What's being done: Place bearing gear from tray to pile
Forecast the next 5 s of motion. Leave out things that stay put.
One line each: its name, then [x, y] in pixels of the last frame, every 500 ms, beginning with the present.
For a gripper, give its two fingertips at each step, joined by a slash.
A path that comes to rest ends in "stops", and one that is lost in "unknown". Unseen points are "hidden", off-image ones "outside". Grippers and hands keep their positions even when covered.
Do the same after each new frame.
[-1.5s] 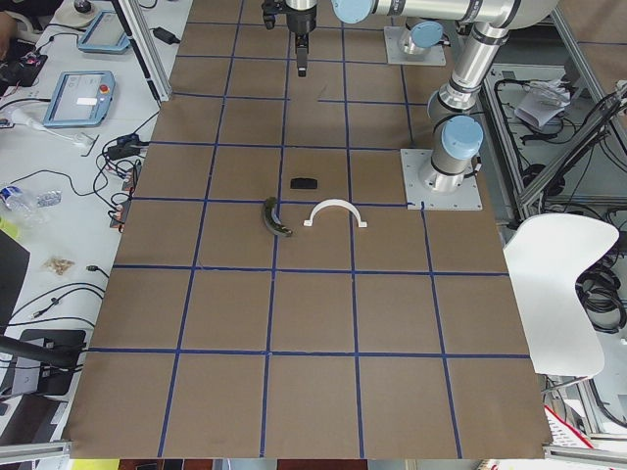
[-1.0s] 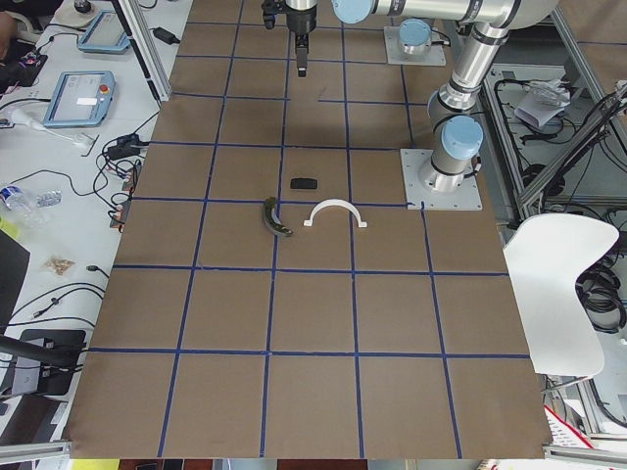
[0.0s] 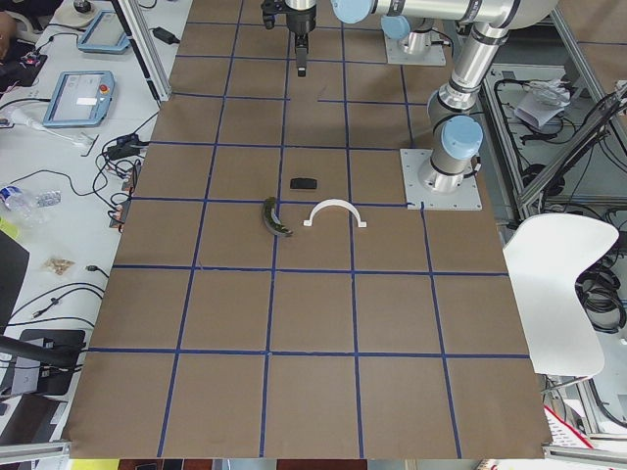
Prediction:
robot's right gripper: outside outside outside outside outside outside outside outside outside [283, 8]/[283, 4] [278, 32]/[278, 28]

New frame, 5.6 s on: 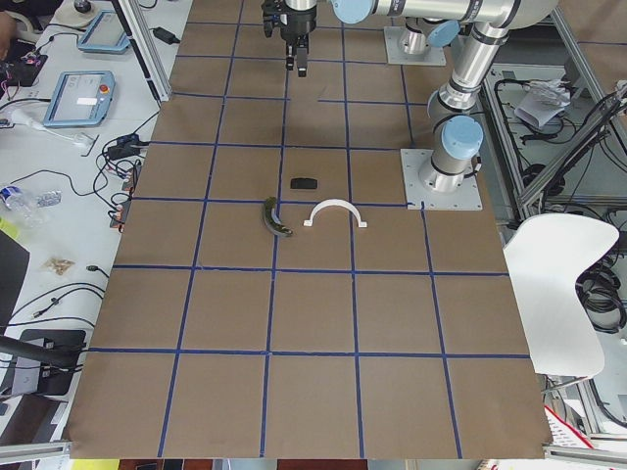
small black bearing gear: [290, 68] [295, 84] [298, 96] [299, 102] [299, 102] [299, 102] [299, 102] [299, 102] [299, 102] [294, 102] [284, 103]
robot's left gripper: [303, 77]/[303, 57] [303, 77]/[303, 57] [303, 77]/[303, 57] [303, 82]/[303, 61] [295, 91]/[296, 72] [289, 93]/[291, 75] [292, 100]/[293, 83] [297, 106]/[299, 90] [299, 107]/[301, 95] [299, 103]/[299, 99] [287, 102]/[288, 98]
robot's right gripper: [292, 68]/[292, 65] [301, 90]/[302, 86] [303, 97]/[303, 92] [295, 90]/[296, 75] [288, 55]/[287, 40] [290, 11]/outside outside outside outside outside outside

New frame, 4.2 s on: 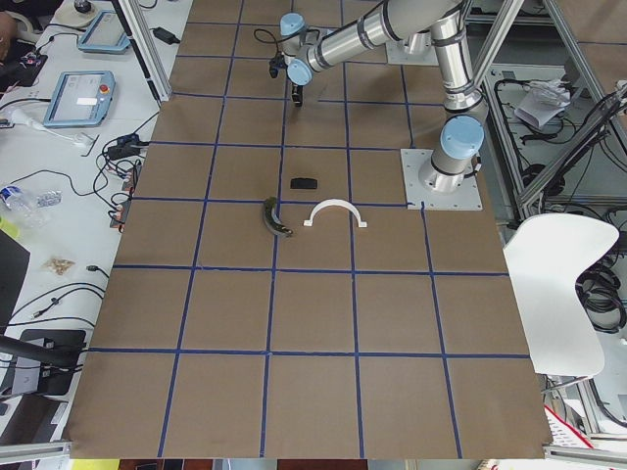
small black bearing gear: [299, 102] [289, 102] [279, 105] [270, 124] [276, 162] [285, 182] [294, 199] [295, 201] stops
robot's left gripper: [299, 106]/[300, 99] [295, 101]/[296, 97] [282, 108]/[283, 103] [274, 130]/[276, 125] [282, 168]/[285, 162] [297, 192]/[299, 186] [298, 202]/[301, 196] [294, 206]/[300, 191] [284, 184]/[292, 162] [280, 141]/[285, 119] [292, 93]/[296, 72]

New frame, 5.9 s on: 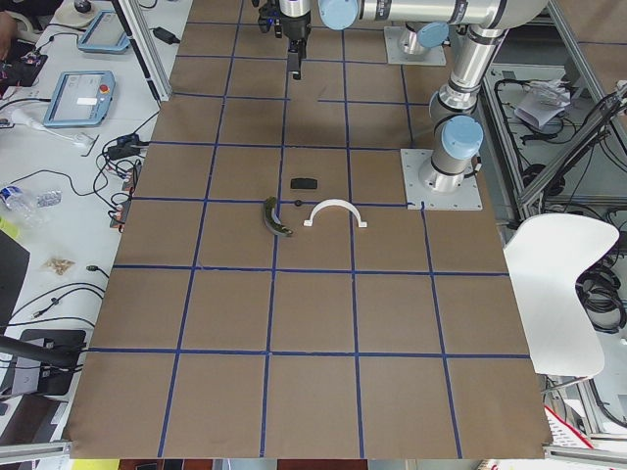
small black bearing gear: hidden [284, 75] [285, 88] [286, 98] [286, 98] [286, 98] [286, 98] [286, 98] [286, 98] [286, 98] [281, 95]
robot's left gripper: [298, 79]/[303, 59] [297, 79]/[302, 58] [297, 78]/[303, 58] [297, 80]/[302, 60] [294, 92]/[298, 72] [288, 98]/[290, 80] [287, 99]/[289, 83] [286, 103]/[288, 86] [288, 105]/[290, 90] [285, 101]/[287, 91] [283, 95]/[284, 91]
robot's right gripper: [280, 36]/[280, 32] [285, 72]/[286, 68] [291, 93]/[291, 89] [285, 89]/[288, 75] [277, 37]/[276, 24] outside outside outside stops

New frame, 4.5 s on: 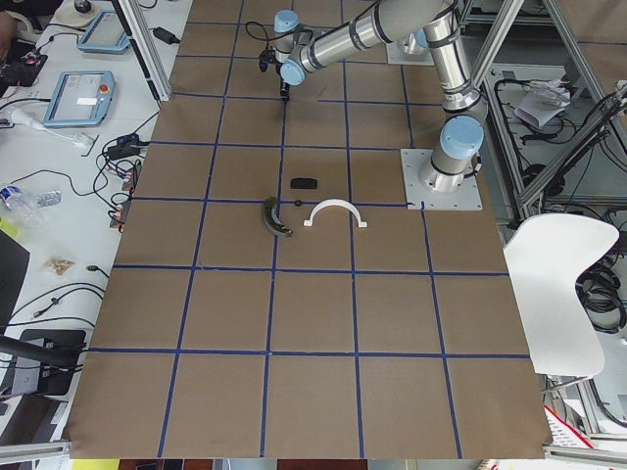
small black bearing gear: [286, 98] [280, 95] [276, 95] [281, 132] [287, 165] [295, 180] [302, 193] [307, 198] stops
robot's left gripper: [285, 100]/[287, 91] [283, 94]/[284, 90] [277, 98]/[279, 94] [278, 128]/[280, 123] [295, 173]/[297, 168] [305, 193]/[307, 187] [306, 195]/[308, 188] [298, 198]/[306, 176] [286, 152]/[292, 129] [290, 85]/[294, 64] [297, 68]/[301, 48]

